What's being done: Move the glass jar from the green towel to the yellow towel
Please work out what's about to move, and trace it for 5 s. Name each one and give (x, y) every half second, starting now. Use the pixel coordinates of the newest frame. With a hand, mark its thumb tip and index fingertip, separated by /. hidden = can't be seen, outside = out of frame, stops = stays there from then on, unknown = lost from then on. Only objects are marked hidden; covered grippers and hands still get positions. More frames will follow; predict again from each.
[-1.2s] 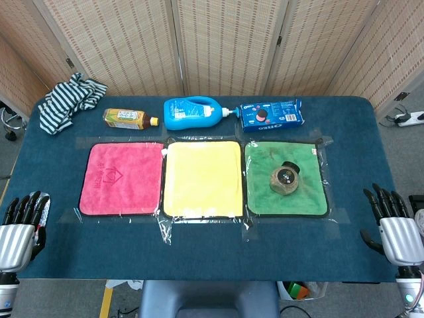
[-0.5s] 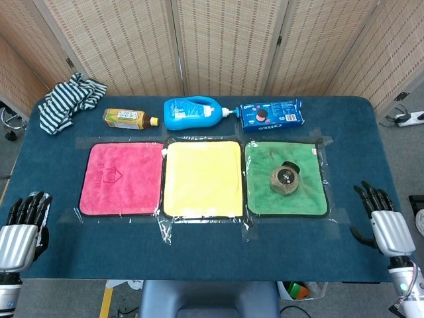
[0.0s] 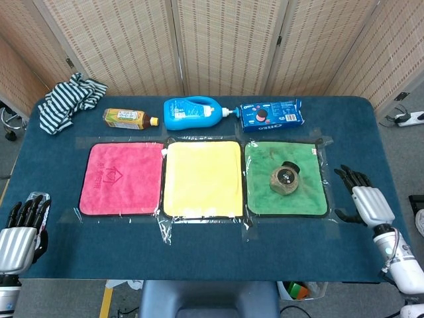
glass jar with black lid: (284, 179) (284, 179) (284, 179) (280, 179) (266, 176) (256, 172) (256, 172) (255, 172) (239, 171) (225, 169) (222, 167)
left robot hand: (44, 231)/(50, 200) (43, 233)/(48, 202) (40, 234)/(45, 202) (39, 234)/(44, 202) (37, 235)/(41, 203) (34, 236)/(38, 205) (34, 237)/(38, 205) (34, 238)/(38, 206) (30, 240)/(34, 209) (27, 242)/(30, 210) (26, 242)/(29, 211)
right robot hand: (336, 211)/(335, 170) (329, 189)/(320, 148) (312, 182)/(297, 144) (296, 179)/(280, 144) (274, 179)/(257, 150) (261, 180)/(243, 152) (272, 178)/(252, 146) (278, 173)/(259, 140) (250, 174)/(232, 144) (227, 178)/(210, 151) (232, 174)/(213, 146)

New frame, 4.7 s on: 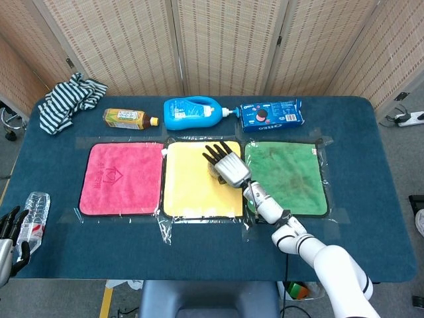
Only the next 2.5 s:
left robot hand: (25, 242)/(28, 211) (26, 242)/(29, 211) (25, 243)/(27, 211) (22, 245)/(24, 213) (23, 244)/(25, 212) (32, 237)/(36, 205)
right robot hand: (219, 179)/(203, 154) (240, 171)/(220, 141) (237, 171)/(218, 140) (220, 176)/(200, 150) (220, 179)/(200, 153) (256, 181)/(232, 146)

